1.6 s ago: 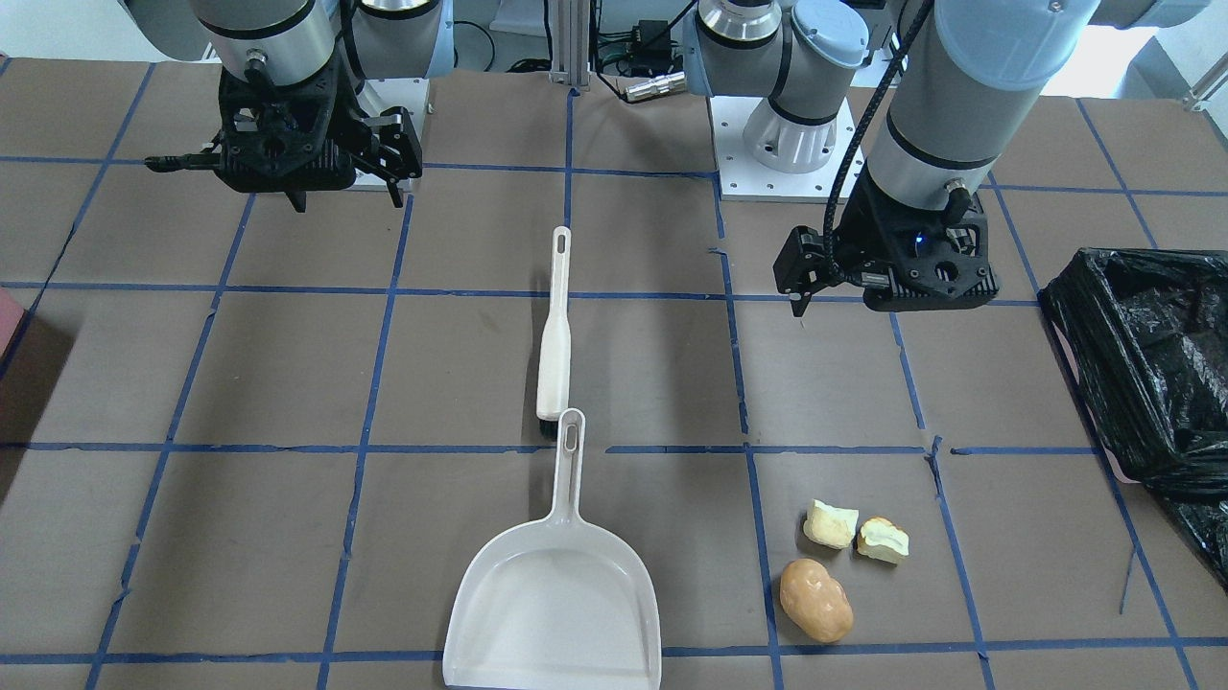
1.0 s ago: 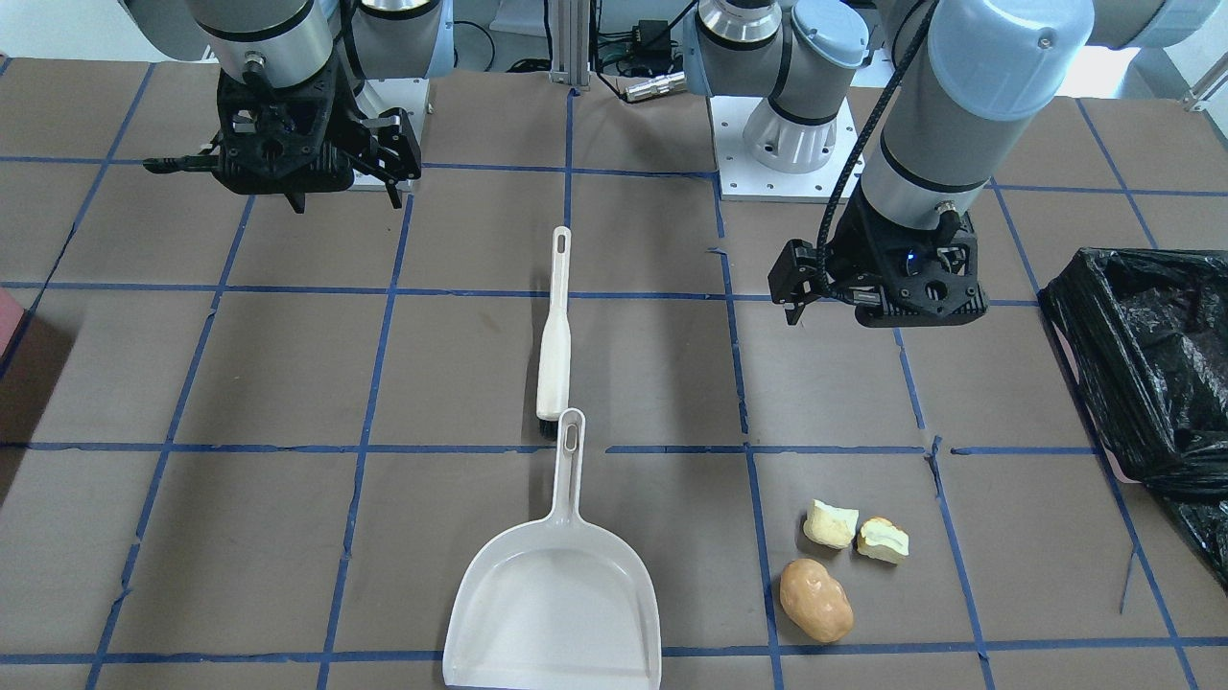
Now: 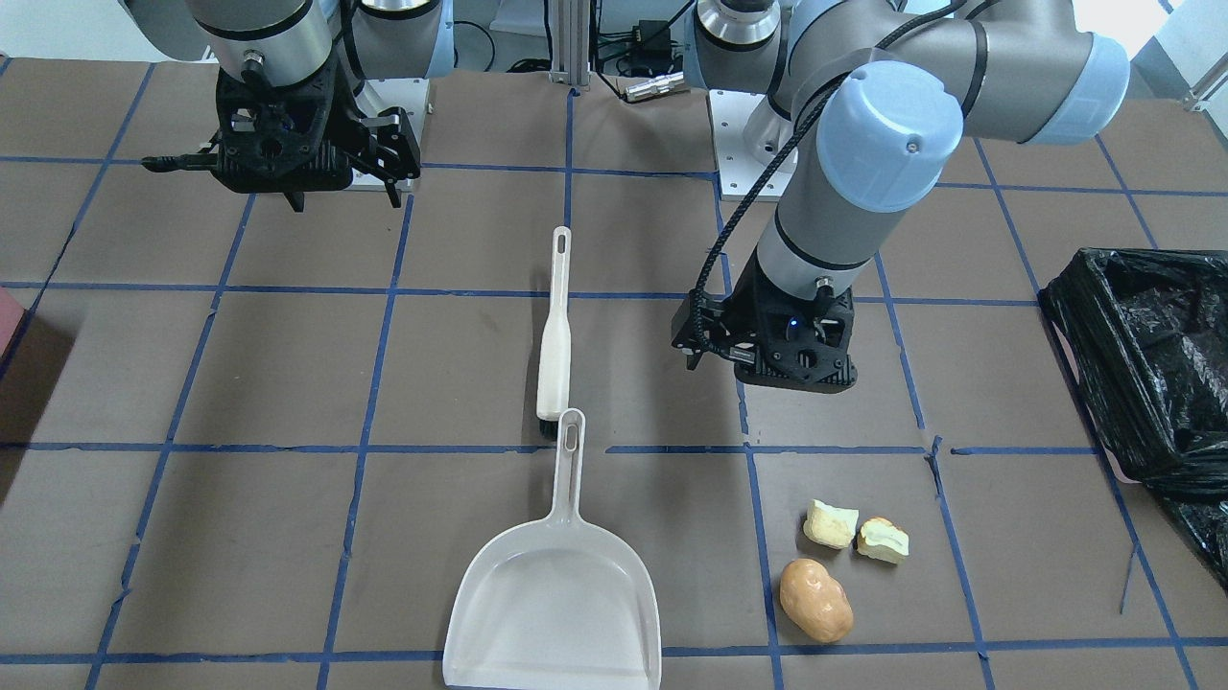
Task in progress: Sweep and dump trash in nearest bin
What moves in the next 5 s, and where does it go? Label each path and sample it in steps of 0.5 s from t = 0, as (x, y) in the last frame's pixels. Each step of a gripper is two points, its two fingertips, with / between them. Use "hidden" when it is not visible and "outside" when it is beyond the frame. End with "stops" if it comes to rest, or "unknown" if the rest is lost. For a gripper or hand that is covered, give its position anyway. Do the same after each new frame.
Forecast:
robot's left gripper: (775, 372)/(692, 362) (716, 397)/(634, 382) (672, 406)/(591, 393) (645, 404)/(565, 392) (621, 408)/(543, 396) (607, 436)/(531, 423) (599, 447)/(530, 434) (595, 447)/(536, 436) (585, 448)/(544, 441) (576, 450)/(550, 445) (577, 454)/(550, 449)
robot's right gripper: (394, 201)/(305, 204) (395, 201)/(306, 204) (397, 204)/(308, 207) (398, 204)/(309, 207) (400, 205)/(311, 208) (400, 205)/(312, 209) (400, 203)/(314, 207) (437, 198)/(359, 201) (495, 220)/(425, 225) (532, 232)/(467, 239) (562, 251)/(503, 258)

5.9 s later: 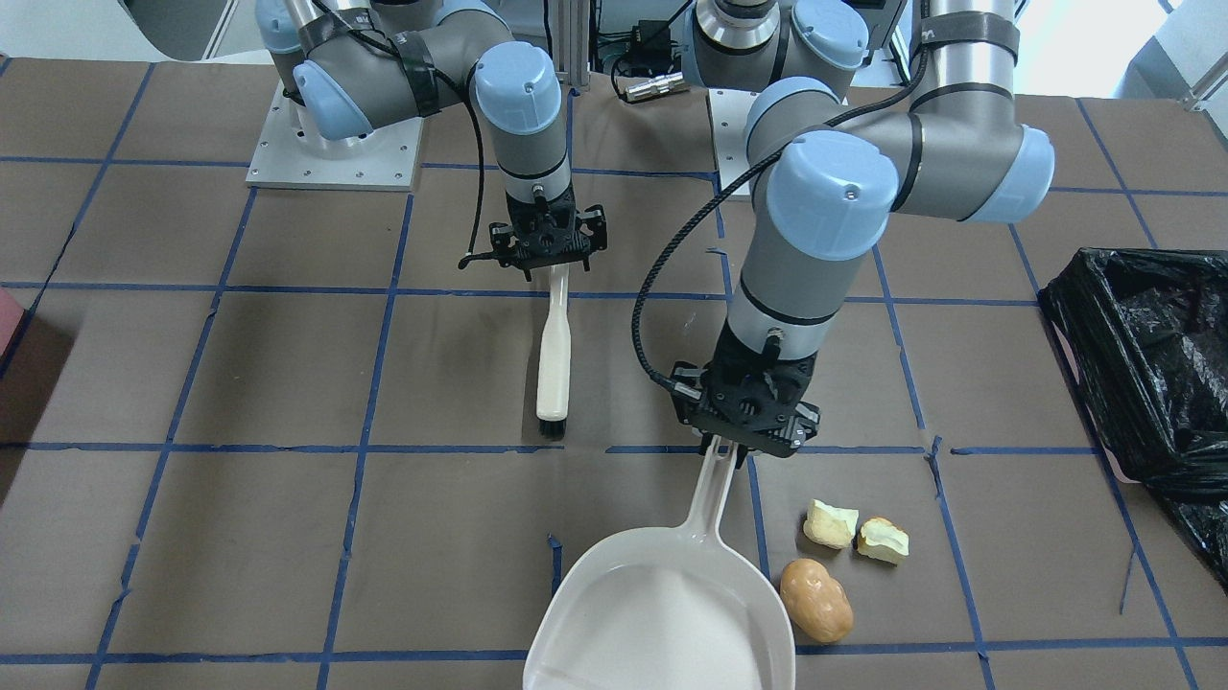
white hand brush: (556, 332) (556, 332) (558, 334) (559, 336) (551, 343) (530, 357) (578, 399) (643, 422) (697, 439) (728, 470) (759, 501)
white dustpan: (668, 600) (769, 568) (859, 537) (948, 505) (1001, 494) (1009, 512) (990, 513) (988, 512) (990, 514) (980, 520) (969, 526)
robot's left gripper: (729, 460)/(700, 450) (852, 441)/(824, 425) (971, 441)/(944, 422) (1077, 417)/(1054, 395) (1152, 424)/(1131, 401) (1169, 464)/(1152, 439) (1121, 485)/(1108, 459) (1146, 478)/(1132, 452) (1129, 482)/(1115, 457) (1121, 489)/(1107, 465) (1110, 494)/(1097, 469)
robot's right gripper: (583, 268)/(530, 277) (581, 269)/(541, 276) (570, 273)/(551, 276) (564, 267)/(545, 270) (562, 261)/(541, 260) (571, 277)/(552, 271) (630, 324)/(612, 313) (701, 344)/(683, 333) (760, 363)/(740, 354) (790, 392)/(770, 385) (794, 412)/(774, 406)

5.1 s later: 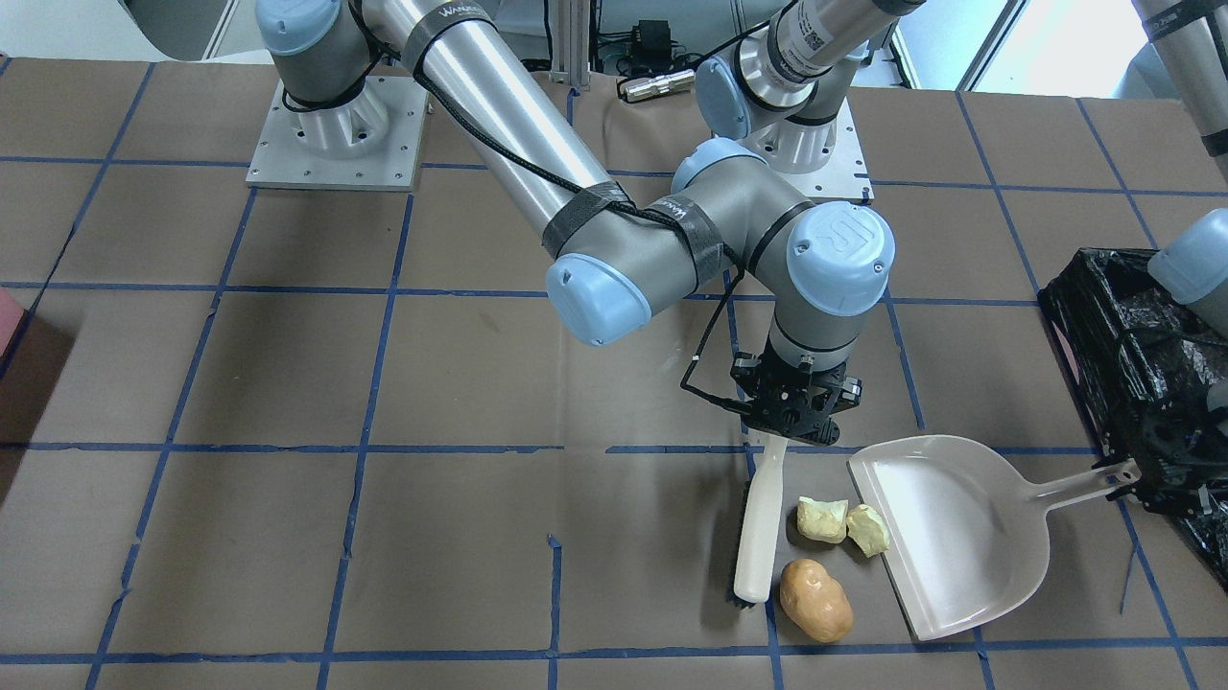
white hand brush: (764, 506) (739, 543) (764, 539) (795, 531) (857, 509) (891, 494) (899, 487) (901, 488) (868, 539) (835, 589) (830, 592)
brown potato: (816, 600) (816, 600) (828, 601) (842, 603) (883, 627) (903, 639) (901, 636) (900, 634) (901, 635) (901, 636) (918, 615)
pale yellow bread chunk: (821, 519) (821, 519) (828, 518) (835, 516) (878, 490) (905, 472) (912, 467) (919, 463) (919, 468) stops
pale yellow bread chunk: (867, 529) (866, 531) (869, 529) (872, 528) (909, 523) hidden hidden hidden hidden hidden (924, 521)
robot's right gripper: (793, 416)/(771, 410) (769, 449)/(748, 443) (780, 459)/(758, 453) (805, 453)/(784, 448) (855, 419)/(834, 420) (883, 397)/(863, 402) (904, 374)/(883, 379) (878, 388)/(855, 392) (791, 481)/(767, 486) (755, 509)/(735, 516) (777, 486)/(759, 496)

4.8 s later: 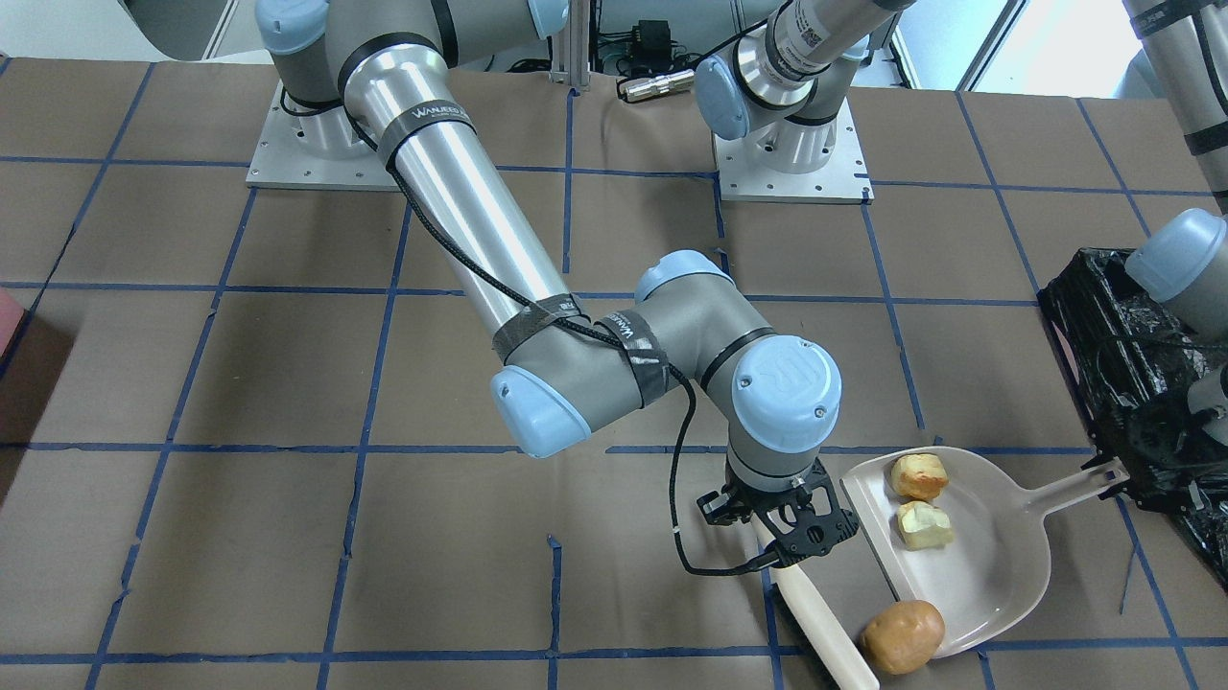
white hand brush: (816, 619) (852, 552) (881, 491) (814, 489) (748, 479) (684, 429) (620, 378) (567, 335) (571, 331) (576, 327) (580, 326)
white dustpan: (967, 539) (963, 539) (959, 538) (955, 536) (965, 525) (1051, 462) (1136, 399) (1210, 342) (1218, 318) (1225, 295) (1225, 285)
brown potato: (902, 636) (941, 582) (976, 532) (971, 526) (980, 510) (1062, 442) (1143, 373) (1213, 314) hidden hidden hidden
pale yellow bread chunk: (919, 475) (917, 474) (915, 473) (910, 469) (918, 457) (999, 402) (1079, 346) (1150, 297) (1170, 279) (1189, 262) (1194, 254)
pale yellow bread chunk: (923, 523) (925, 518) (926, 514) (915, 513) (920, 502) (1013, 444) (1105, 385) (1186, 333) (1202, 314) (1217, 295) (1219, 287)
robot's left gripper: (1100, 494)/(1084, 471) (1098, 492)/(1082, 469) (1092, 493)/(1076, 469) (1083, 493)/(1068, 469) (1079, 481)/(1063, 457) (1108, 432)/(1090, 411) (1187, 350)/(1165, 331) outside outside outside outside
robot's right gripper: (763, 505)/(744, 514) (799, 451)/(783, 461) (825, 419)/(810, 430) (786, 422)/(770, 433) (707, 398)/(688, 407) (633, 317)/(613, 321) (597, 293)/(577, 291) (593, 262)/(574, 260) stops

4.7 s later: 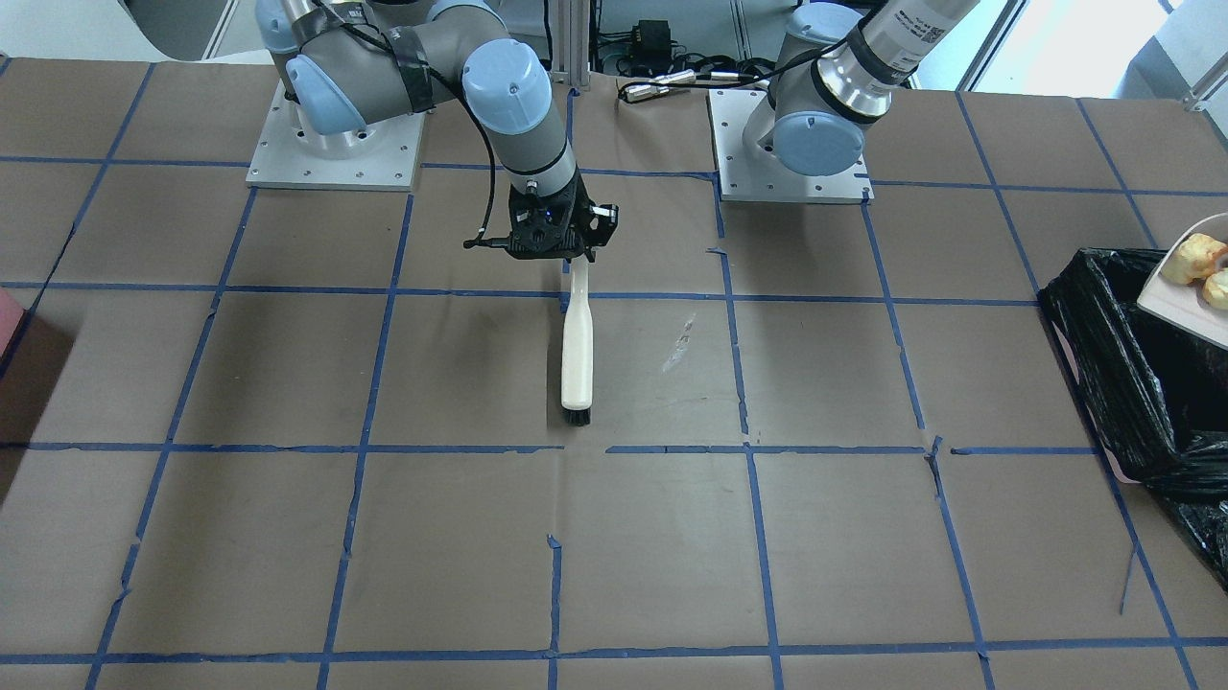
white dustpan: (1226, 288) (1223, 284) (1219, 281) (1215, 277) (1219, 272) (1226, 268) (1226, 268) (1218, 297) (1192, 365) (1125, 432) (1016, 499)
brown potato: hidden hidden hidden hidden (1189, 386) (1205, 383) (1205, 366) (1205, 357) hidden hidden (1205, 357)
pale yellow bread chunk: (1195, 257) (1193, 252) (1191, 248) (1189, 243) (1198, 241) (1198, 253) (1155, 288) (1130, 309) (1130, 309) (1130, 309) hidden
robot's left gripper: outside outside outside outside outside outside outside outside outside outside (1153, 377)/(1120, 357)
robot's right gripper: (590, 259)/(573, 259) (589, 259)/(569, 259) (604, 258)/(544, 259) (596, 263)/(534, 263) (583, 260)/(515, 259) (499, 220)/(422, 226) (407, 190)/(321, 201) (354, 182)/(260, 192) (342, 211)/(241, 221) stops

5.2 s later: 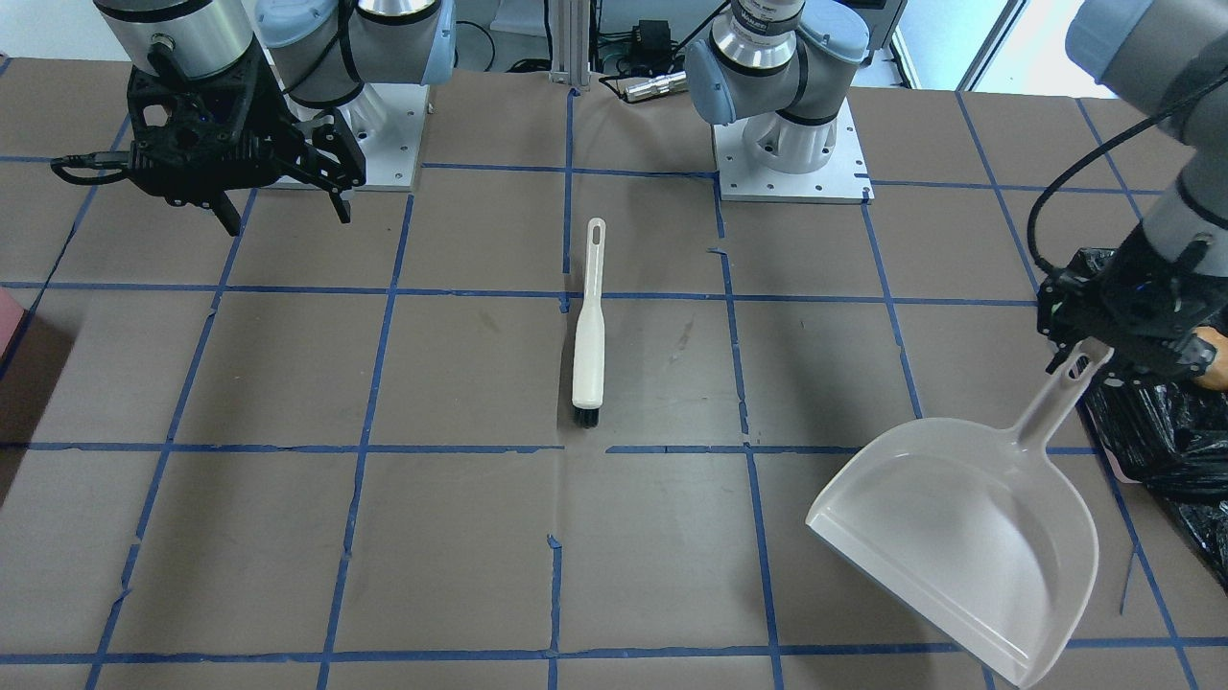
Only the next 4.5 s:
white dustpan: (971, 527) (836, 548) (779, 566) (704, 574) (623, 581) (547, 586) (556, 581) stops
robot's left gripper: (1079, 390)/(1048, 371) (929, 409)/(899, 393) (837, 421)/(807, 411) (717, 430)/(688, 424) (632, 447)/(605, 441) (597, 453)/(571, 446) (603, 445)/(578, 439) (599, 441)/(574, 436) (597, 436)/(570, 431) (644, 419)/(569, 406)

